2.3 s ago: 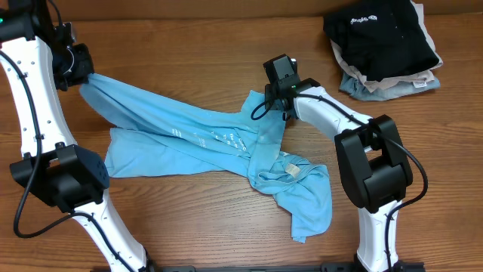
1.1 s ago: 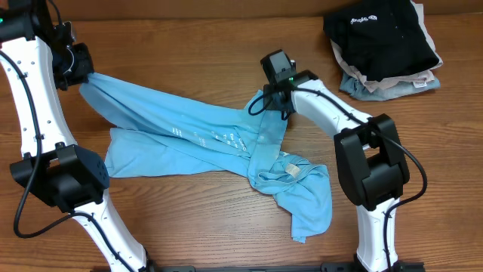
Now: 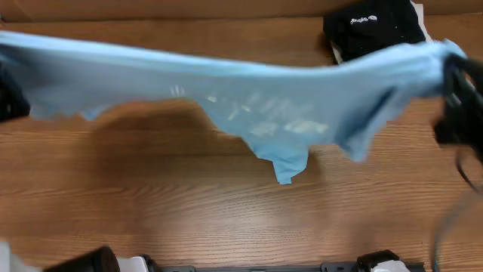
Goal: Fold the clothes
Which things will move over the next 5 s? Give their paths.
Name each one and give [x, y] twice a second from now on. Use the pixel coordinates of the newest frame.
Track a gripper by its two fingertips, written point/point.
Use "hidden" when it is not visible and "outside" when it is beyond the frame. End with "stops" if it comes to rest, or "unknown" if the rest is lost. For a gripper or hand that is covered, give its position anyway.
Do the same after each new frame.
light blue T-shirt: [253, 95] [261, 105] [269, 115] [278, 125] [225, 206] [215, 160] [205, 113] [209, 123] [211, 133] stops
robot's left gripper: outside outside [14, 47]/[15, 47] outside outside [0, 57]/[0, 57] [50, 36]/[50, 36] [74, 61]/[74, 61] [80, 81]/[80, 81] [71, 110]/[105, 100] [57, 95]/[96, 82]
robot's right gripper: [452, 62]/[453, 62] outside [405, 49]/[406, 49] outside outside [437, 50]/[437, 50] [320, 5]/[320, 5] [305, 37]/[306, 37] [304, 70]/[304, 70] [292, 96]/[317, 96] [294, 89]/[324, 89]

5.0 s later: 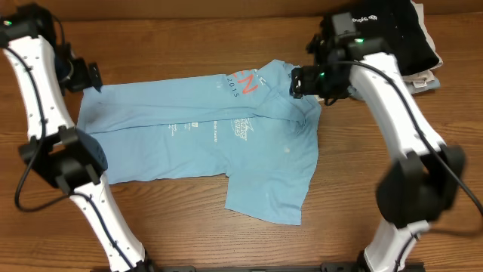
light blue T-shirt: [211, 136] [211, 136] [211, 136] [211, 136] [211, 136] [210, 137] [209, 137] [208, 138] [208, 138] [204, 132] [199, 123]
robot's left gripper: [61, 98]/[99, 86] [17, 75]/[73, 60] [35, 160]/[87, 136] [60, 180]/[92, 150] [73, 188]/[90, 166] [79, 183]/[90, 169] [81, 174]/[81, 174] [81, 174]/[81, 174] [81, 174]/[81, 174] [84, 178]/[84, 178] [74, 171]/[74, 171]
robot's right gripper: [292, 91]/[322, 91] [329, 103]/[368, 104] [317, 138]/[357, 140] [283, 163]/[319, 167] [286, 172]/[317, 177] [287, 172]/[316, 176] [286, 185]/[309, 190] [287, 202]/[305, 206] [290, 220]/[291, 221] [294, 170]/[295, 170] [292, 123]/[292, 123]

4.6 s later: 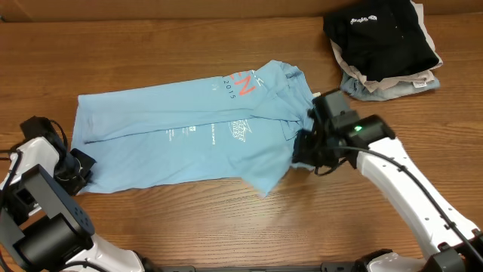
light blue T-shirt: [202, 130] [198, 121] [201, 113] [202, 112] [202, 112] [202, 112] [202, 112] [202, 112] [208, 112] [216, 111] [224, 111]
robot's left gripper: [86, 182]/[86, 182] [70, 165]/[70, 165] [58, 142]/[58, 142] [52, 127]/[61, 117] [51, 144]/[80, 120] [62, 137]/[92, 120] [83, 126]/[83, 126] [70, 116]/[70, 116] [104, 90]/[105, 90] [177, 80]/[177, 80] [191, 83]/[210, 84]
robot's right gripper: [295, 154]/[295, 154] [292, 114]/[292, 114] [291, 92]/[291, 92] [286, 82]/[286, 82] [275, 85]/[307, 90] [276, 106]/[308, 109] [279, 107]/[305, 108] [282, 117]/[304, 118] [278, 123]/[309, 125] [278, 123]/[310, 125] [293, 116]/[325, 122]

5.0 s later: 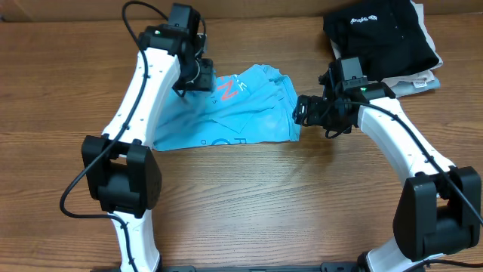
light blue T-shirt: [224, 111] [224, 112] [224, 113] [223, 112] [241, 112] [272, 113] [272, 113] [247, 113] [231, 112] [220, 119] [220, 121]
robot's left gripper: [191, 83]/[210, 84] [181, 95]/[217, 95] [161, 96]/[197, 95] [158, 96]/[194, 95] [155, 96]/[191, 96] [138, 102]/[174, 99] [129, 105]/[166, 101] [129, 103]/[166, 99] [129, 102]/[166, 98] [127, 100]/[164, 96] [127, 99]/[164, 95]
robot's right gripper: [293, 116]/[325, 122] [287, 94]/[317, 98] [277, 104]/[302, 108] [256, 108]/[268, 110] [287, 107]/[288, 108] [319, 109]/[320, 110] [317, 106]/[318, 106] [250, 108]/[251, 108] [224, 99]/[225, 98] [189, 136]/[212, 126] [237, 104]/[270, 105]

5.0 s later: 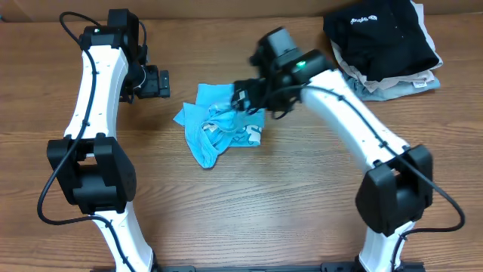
light blue T-shirt: [220, 121] [221, 120] [221, 119] [217, 113] [214, 117] [214, 117] [215, 116] [220, 114] [221, 114] [234, 115] [272, 117]
robot's left gripper: [127, 99]/[164, 95] [127, 97]/[164, 93] [119, 90]/[156, 85] [91, 90]/[127, 80] [91, 90]/[127, 80] [92, 91]/[128, 81] [105, 106]/[138, 96] [106, 108]/[139, 98] [109, 110]/[142, 100] stops
robot's right gripper: [237, 104]/[270, 105] [249, 122]/[266, 125] [236, 95]/[237, 95] [193, 75]/[195, 75] [185, 90]/[211, 89] [227, 133]/[254, 137] [240, 132]/[246, 133] [274, 117]/[281, 120] [258, 121]/[269, 125] [280, 126]/[280, 127] [319, 113]/[338, 120]

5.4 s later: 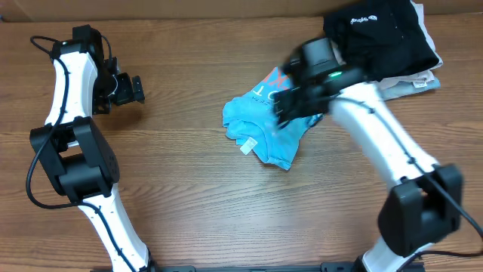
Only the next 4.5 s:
light blue T-shirt: [272, 117] [272, 117] [272, 117] [279, 115] [314, 55] [382, 18] [392, 19] [386, 25] stops
robot's right gripper: [269, 115]/[296, 107] [252, 142]/[278, 122] [262, 138]/[274, 128] [277, 126]/[281, 124] [311, 45]/[317, 44] outside [411, 6]/[416, 6] [349, 27]/[388, 24] outside [402, 22]/[466, 16]

